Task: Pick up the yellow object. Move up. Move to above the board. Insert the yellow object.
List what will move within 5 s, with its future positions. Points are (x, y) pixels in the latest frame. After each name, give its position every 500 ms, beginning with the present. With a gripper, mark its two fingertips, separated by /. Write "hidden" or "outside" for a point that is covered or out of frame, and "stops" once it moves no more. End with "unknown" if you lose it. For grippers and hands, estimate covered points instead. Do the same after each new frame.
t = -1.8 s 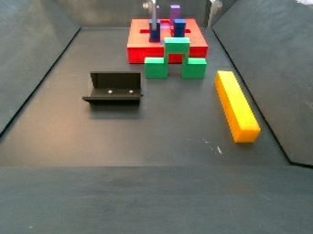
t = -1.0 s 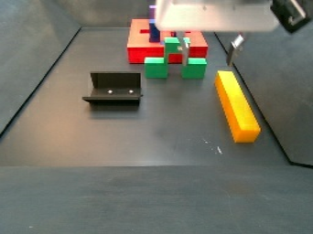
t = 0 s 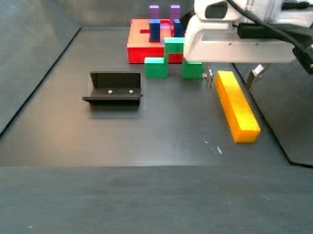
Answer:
long yellow bar: (236, 106) (236, 106) (236, 106) (236, 106) (236, 106) (237, 106) (238, 107) (236, 103) (240, 90) (263, 41) hidden
gripper: (208, 87)/(246, 88) (215, 94)/(252, 94) (214, 95)/(251, 95) (210, 99)/(247, 100) (211, 101)/(246, 102) (221, 103)/(237, 103) (223, 104)/(239, 104) (221, 101)/(237, 101) (220, 93)/(237, 93) (235, 48)/(255, 48) outside

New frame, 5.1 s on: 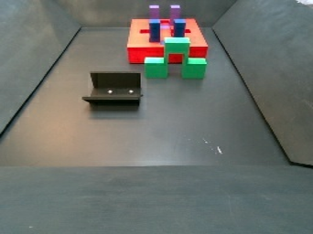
long yellow bar: hidden hidden hidden hidden hidden hidden (166, 6) (167, 9) (167, 12) (168, 15) (167, 20)
gripper: outside outside outside outside outside outside (158, 7)/(170, 7) (159, 10)/(171, 9) (158, 13)/(170, 13) (159, 16)/(171, 15) (159, 21)/(171, 20)

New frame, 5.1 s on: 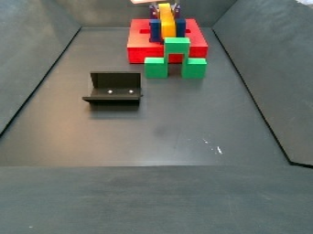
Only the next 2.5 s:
gripper: (159, 22)/(171, 21) (159, 28)/(169, 28) stops

